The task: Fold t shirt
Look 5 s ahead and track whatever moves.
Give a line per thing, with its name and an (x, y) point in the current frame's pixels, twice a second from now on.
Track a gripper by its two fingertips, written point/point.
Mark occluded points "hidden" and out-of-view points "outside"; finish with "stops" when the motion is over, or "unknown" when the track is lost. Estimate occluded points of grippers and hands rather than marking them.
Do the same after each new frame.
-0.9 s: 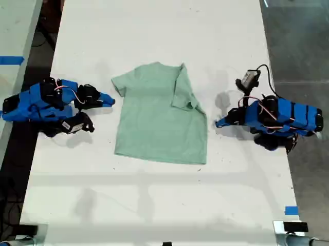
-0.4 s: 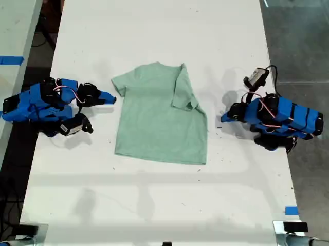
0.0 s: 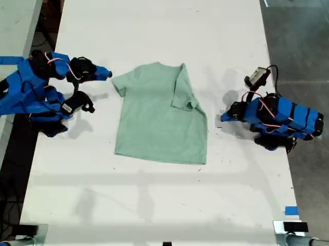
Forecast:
robot's left gripper: (111, 80)/(113, 79) (116, 79)/(120, 78) (118, 81)/(122, 81) (122, 80)/(122, 80) (151, 90)/(151, 90) (162, 100)/(167, 100) (130, 69)/(130, 69) (112, 101)/(112, 101) (116, 111)/(116, 111) stops

